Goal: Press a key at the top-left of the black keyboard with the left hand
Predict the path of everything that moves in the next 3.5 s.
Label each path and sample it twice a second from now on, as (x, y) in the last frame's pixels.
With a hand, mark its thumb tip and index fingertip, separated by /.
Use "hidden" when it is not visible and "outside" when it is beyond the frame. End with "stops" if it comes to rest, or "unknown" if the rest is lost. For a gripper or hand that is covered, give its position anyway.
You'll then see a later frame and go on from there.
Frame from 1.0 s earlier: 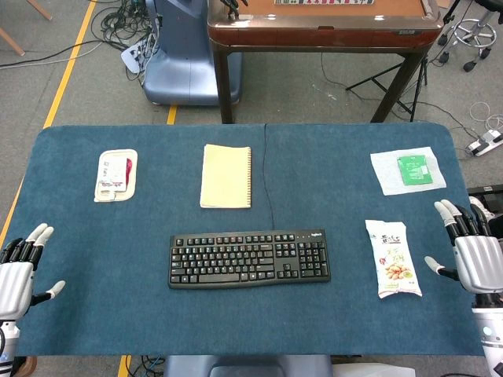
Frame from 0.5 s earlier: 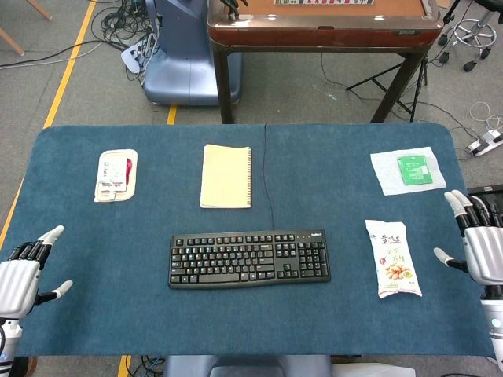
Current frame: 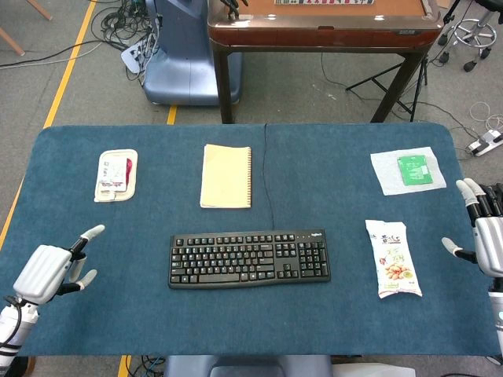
left robot hand: (95, 271)/(104, 227) (132, 274)/(156, 250) (162, 282)/(189, 261) (167, 281)/(193, 263) (165, 281)/(189, 264) (163, 281)/(187, 264) (163, 276)/(186, 257) (130, 253)/(143, 214)
right robot hand: (443, 239)/(457, 181) (438, 240)/(450, 182) (434, 240)/(446, 183) (439, 243)/(452, 186) (441, 244)/(455, 188) (443, 245)/(458, 188) (446, 246)/(461, 189) (438, 250)/(449, 193)

